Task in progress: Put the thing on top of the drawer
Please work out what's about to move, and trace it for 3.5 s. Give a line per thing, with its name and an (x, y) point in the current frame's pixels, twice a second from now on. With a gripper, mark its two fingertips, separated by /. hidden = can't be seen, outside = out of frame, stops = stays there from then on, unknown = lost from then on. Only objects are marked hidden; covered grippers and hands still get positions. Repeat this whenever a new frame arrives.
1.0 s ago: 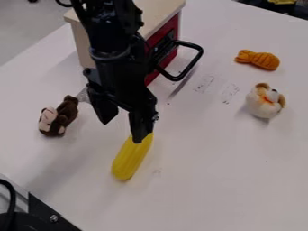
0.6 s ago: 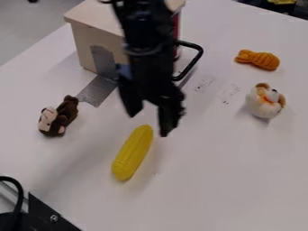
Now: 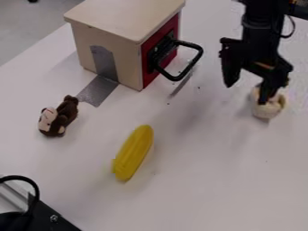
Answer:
white and tan plush dog: (265, 101) (264, 101) (260, 100) (253, 93) (201, 35) (170, 26) (139, 17) (108, 7)
black robot gripper: (229, 87)/(262, 104) (252, 86)/(283, 102) (247, 99)/(275, 117) (247, 92)/(268, 108) (196, 34)/(218, 48) (166, 25)/(188, 39) (136, 17)/(157, 29) (105, 8)/(126, 20)

